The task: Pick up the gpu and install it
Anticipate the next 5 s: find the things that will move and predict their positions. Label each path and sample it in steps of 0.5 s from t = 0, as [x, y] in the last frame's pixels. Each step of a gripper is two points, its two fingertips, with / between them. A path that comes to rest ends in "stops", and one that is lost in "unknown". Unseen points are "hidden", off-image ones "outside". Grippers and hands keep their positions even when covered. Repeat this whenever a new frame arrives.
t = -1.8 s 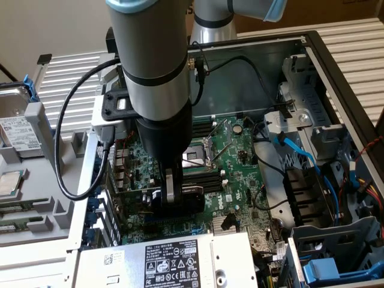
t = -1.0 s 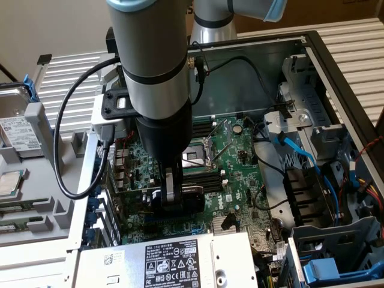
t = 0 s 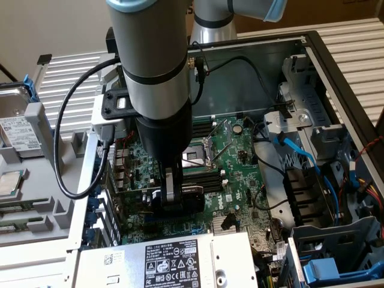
black two-finger gripper: [173, 213]/[171, 191] [173, 213]/[171, 190] [173, 212]/[171, 189] [173, 209]/[171, 186] [172, 203]/[170, 180] [171, 198]/[169, 176] [171, 194]/[169, 172] [171, 193]/[169, 171] [171, 193]/[169, 171] [171, 192]/[169, 172] [171, 190]/[169, 175]

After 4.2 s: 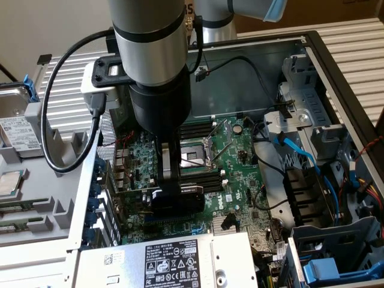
black two-finger gripper: [171, 193]/[169, 171] [171, 191]/[169, 173] [170, 189]/[169, 175] [170, 187]/[169, 178] [170, 184]/[169, 180] [170, 184]/[169, 181] [169, 184]/[169, 181] [169, 184]/[169, 181] [170, 184]/[171, 181] [172, 184]/[173, 181] [174, 185]/[175, 183]

